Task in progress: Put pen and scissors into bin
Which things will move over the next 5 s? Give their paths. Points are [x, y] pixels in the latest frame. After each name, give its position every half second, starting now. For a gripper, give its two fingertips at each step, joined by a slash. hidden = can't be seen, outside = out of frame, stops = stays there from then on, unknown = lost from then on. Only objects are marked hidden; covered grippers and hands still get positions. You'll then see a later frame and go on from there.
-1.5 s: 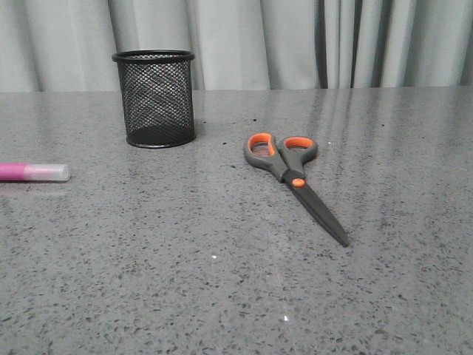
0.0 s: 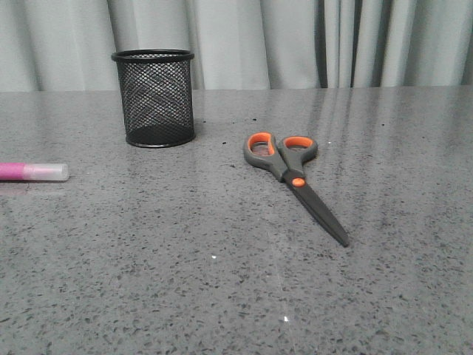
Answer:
pink pen with clear cap: [33, 172] [33, 172] [33, 172] [33, 172] [33, 172] hidden hidden [164, 49] [159, 85] stops
left gripper: outside outside outside [4, 160]/[14, 137] [10, 176]/[24, 152] outside outside [182, 26]/[180, 10] outside outside outside

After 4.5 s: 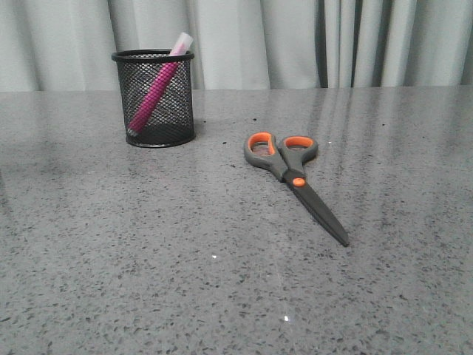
grey and orange scissors: [293, 175] [293, 175] [293, 175] [293, 175] [296, 171] [302, 81] [243, 15] [155, 7] [149, 27] [151, 40] [154, 53]
right gripper: outside [337, 62]/[401, 65] [294, 122]/[357, 114] [266, 170]/[326, 159] [271, 174]/[309, 164] outside outside outside [139, 9]/[143, 1] [138, 23]/[144, 15] [137, 36]/[144, 29]

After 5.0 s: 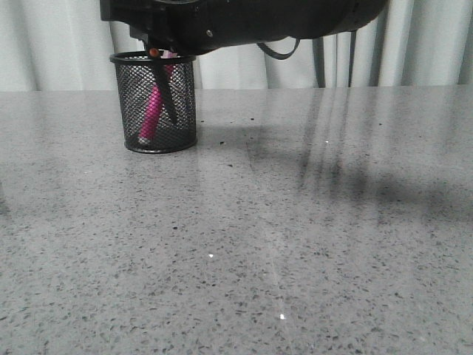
grey and orange scissors: [154, 53] [152, 59] [133, 63] stops
right gripper: [137, 36]/[144, 29] [135, 43]/[143, 35] [137, 39]/[140, 16] outside outside outside outside outside outside outside outside

